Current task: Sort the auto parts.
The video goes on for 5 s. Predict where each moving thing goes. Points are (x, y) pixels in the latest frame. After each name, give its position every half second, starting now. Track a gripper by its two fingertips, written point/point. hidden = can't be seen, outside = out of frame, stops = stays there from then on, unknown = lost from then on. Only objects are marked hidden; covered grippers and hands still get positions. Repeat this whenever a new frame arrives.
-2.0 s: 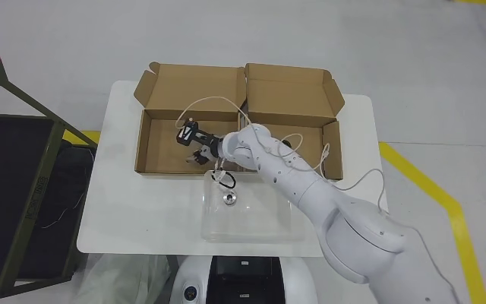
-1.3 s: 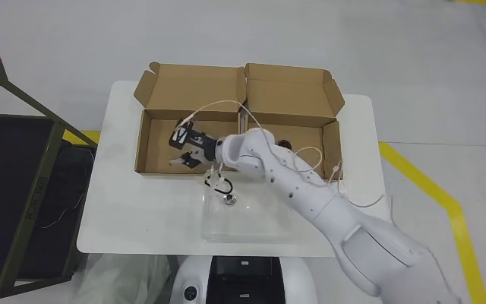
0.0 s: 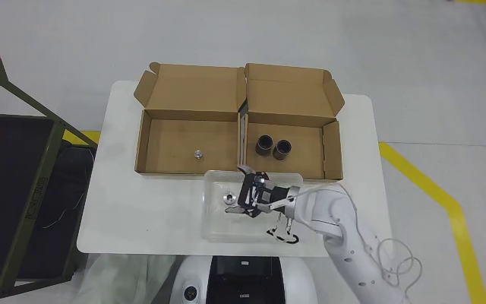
large silver metal bushing: (230, 198) (230, 198) (230, 198) (230, 198) (229, 197) (225, 192) (221, 187) (222, 174) (225, 156) (228, 143) (231, 137)
robot's right gripper: (227, 214)/(241, 166) (232, 220)/(245, 176) (230, 217)/(242, 180) (228, 213)/(238, 181) (227, 208)/(234, 187) (224, 202)/(227, 192) (219, 199)/(222, 188) (215, 183)/(219, 171) (223, 164)/(228, 150) (230, 144)/(236, 128) (249, 129)/(256, 112)

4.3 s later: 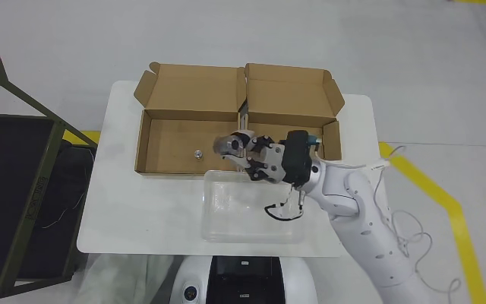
large silver metal bushing: (227, 145) (230, 140) (233, 134) (236, 128) (221, 130) (216, 132) (214, 135) (215, 137) (214, 142) stops
robot's right gripper: (225, 154)/(230, 139) (240, 133)/(246, 117) (253, 132)/(260, 115) (234, 137)/(240, 122) (217, 136)/(222, 124) (208, 139)/(214, 129) (209, 137)/(215, 130) (211, 139)/(216, 132) (207, 145)/(213, 137) (203, 149)/(214, 133) (192, 139)/(205, 117)

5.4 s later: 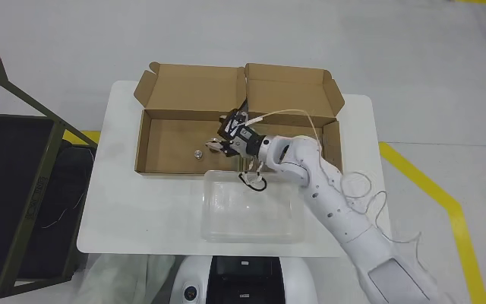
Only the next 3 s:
robot's right gripper: (206, 147)/(223, 119) (240, 156)/(264, 124) (274, 156)/(312, 123) (301, 167)/(346, 136) (322, 173)/(370, 147) stops

